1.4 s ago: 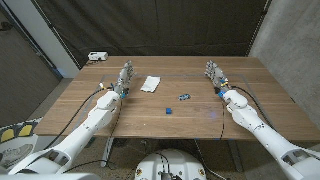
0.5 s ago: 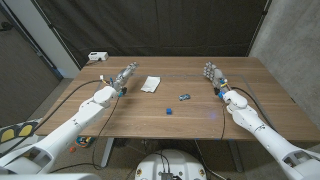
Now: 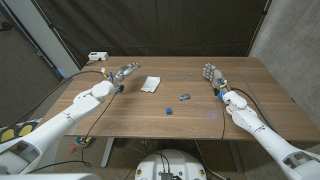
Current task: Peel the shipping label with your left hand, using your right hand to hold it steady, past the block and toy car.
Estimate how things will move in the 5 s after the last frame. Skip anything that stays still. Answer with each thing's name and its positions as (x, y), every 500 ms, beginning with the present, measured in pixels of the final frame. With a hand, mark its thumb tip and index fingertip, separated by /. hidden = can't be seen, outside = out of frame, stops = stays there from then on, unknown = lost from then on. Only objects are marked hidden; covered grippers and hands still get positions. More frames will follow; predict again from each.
left robot hand: (133, 73)/(141, 66) (135, 74)/(141, 71) (137, 76)/(142, 75) (138, 78)/(142, 80) (136, 80)/(142, 81) (137, 82)/(144, 79) (138, 85)/(146, 78) (138, 88)/(147, 79) (139, 90)/(149, 80) (140, 91)/(149, 83) (141, 91)/(149, 85)

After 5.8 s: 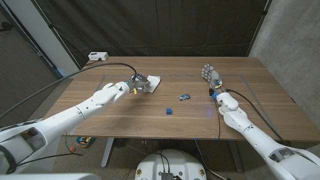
white shipping label sheet: (151, 84) (150, 85) (149, 85) (149, 85) (149, 85) (150, 84) (151, 83) (153, 81) (154, 78) (155, 73) (155, 64)
left robot hand: (145, 91)/(149, 87) (149, 90)/(150, 86) (150, 91)/(150, 84) (146, 93)/(149, 82) (144, 93)/(149, 83) (146, 92)/(150, 85) (147, 90)/(151, 85) (148, 86)/(150, 82) (149, 82)/(150, 79) (149, 78)/(150, 75) (150, 73)/(151, 71)

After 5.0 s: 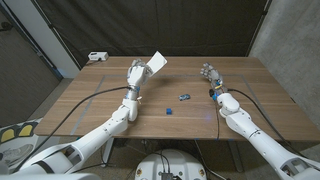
white shipping label sheet: (155, 64) (154, 62) (161, 61) (166, 60) (170, 60) (173, 60) (176, 60) (177, 61) (178, 61) stops
left robot hand: (150, 73)/(151, 71) (150, 71)/(153, 69) (156, 70)/(158, 68) (160, 68)/(163, 66) (163, 68)/(165, 66) (166, 67)/(168, 66) (169, 67)/(171, 66) (170, 67)/(172, 66) (170, 67)/(173, 66) (170, 67)/(173, 66) (174, 68)/(175, 63)
right robot hand: (201, 73)/(206, 64) (197, 71)/(198, 64) (196, 70)/(195, 60) (195, 67)/(192, 57) (195, 63)/(191, 55) (194, 61)/(190, 53) (193, 60)/(187, 53) (190, 58)/(186, 53) (188, 56)/(185, 53) (186, 55)/(185, 53) (185, 54)/(184, 52)

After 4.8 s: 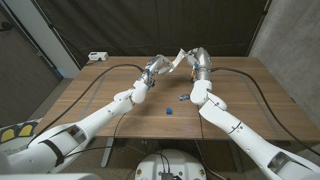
white shipping label sheet: (178, 60) (183, 62) (183, 64) (183, 64) (181, 64) (182, 65) (181, 64) (178, 62) (175, 62) (175, 61) (177, 59)
left robot hand: (170, 67)/(173, 66) (178, 69)/(178, 60) (177, 67)/(179, 65) (177, 62)/(178, 61) (174, 59)/(174, 55) (167, 61)/(170, 51) (163, 53)/(166, 51) (166, 53)/(170, 51) (175, 54)/(174, 51) stops
right robot hand: (186, 55)/(185, 53) (185, 54)/(184, 51) (185, 54)/(184, 51) (186, 55)/(183, 53) (186, 55)/(184, 53) (185, 55)/(185, 53) (185, 55)/(185, 53) (182, 55)/(182, 52) (181, 54)/(180, 51) (179, 54)/(179, 51) (178, 54)/(178, 51)

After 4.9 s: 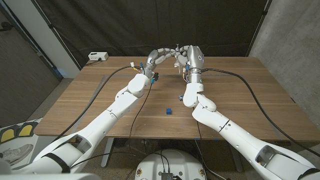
white shipping label sheet: (178, 60) (176, 56) (176, 55) (178, 53) (179, 48) (181, 43) (179, 42) (176, 44) (173, 46) (170, 50) (171, 51)
left robot hand: (175, 53)/(175, 51) (175, 53)/(175, 50) (176, 52)/(177, 49) (177, 50)/(178, 47) (178, 49)/(179, 46) (179, 48)/(180, 45) (178, 49)/(178, 45) (175, 50)/(174, 46) (173, 51)/(171, 47) (167, 53)/(167, 50) (165, 54)/(165, 51)
right robot hand: (178, 54)/(178, 51) (179, 53)/(178, 50) (179, 52)/(179, 49) (180, 51)/(180, 48) (181, 50)/(181, 46) (182, 49)/(182, 45) (181, 50)/(181, 46) (180, 52)/(180, 48) (178, 54)/(178, 50) (181, 53)/(181, 49) (182, 51)/(182, 48)

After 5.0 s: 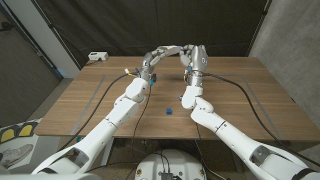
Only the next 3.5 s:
white shipping label sheet: (171, 51) (170, 50) (168, 48) (168, 46) (167, 45) (166, 44) (165, 43) (163, 42)
left robot hand: (165, 54)/(165, 51) (161, 53)/(163, 50) (158, 52)/(160, 49) (154, 51)/(155, 47) (152, 50)/(152, 46) (151, 50)/(151, 46) (150, 49)/(150, 45) (150, 48)/(150, 43)
right robot hand: (182, 51)/(182, 48) (182, 51)/(182, 48) (182, 51)/(182, 48) (181, 51)/(182, 48) (181, 51)/(181, 48) (180, 51)/(180, 48) (179, 50)/(181, 45) (178, 48)/(182, 42)

